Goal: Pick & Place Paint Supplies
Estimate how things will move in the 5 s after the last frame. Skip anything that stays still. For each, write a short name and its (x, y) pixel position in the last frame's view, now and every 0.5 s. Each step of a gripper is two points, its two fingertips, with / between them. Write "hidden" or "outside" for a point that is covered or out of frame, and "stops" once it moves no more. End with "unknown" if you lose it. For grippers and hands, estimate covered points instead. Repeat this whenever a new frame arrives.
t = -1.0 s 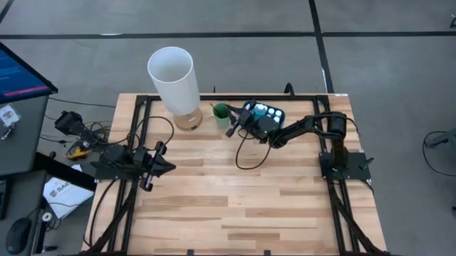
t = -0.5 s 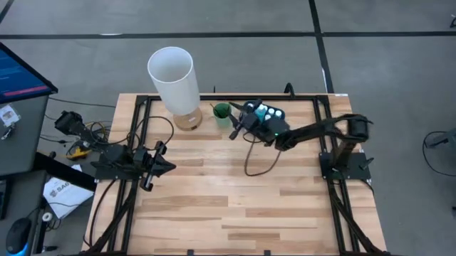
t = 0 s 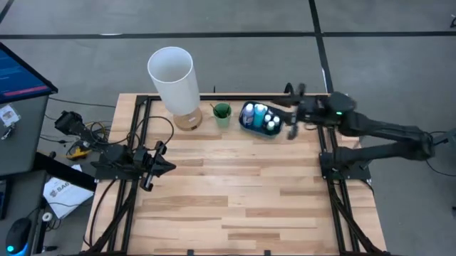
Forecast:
robot's left gripper: (175, 167)/(175, 167) (175, 167)/(175, 167) (163, 173)/(163, 173) (151, 183)/(151, 183) (169, 163)/(169, 164) (164, 163)/(163, 163) (174, 170)/(174, 170) stops
robot's right gripper: (266, 109)/(267, 102) (302, 119)/(303, 117) (293, 133)/(293, 132) (288, 140)/(288, 139) (289, 139)/(289, 139) (289, 136)/(289, 136) (288, 144)/(288, 144) stops

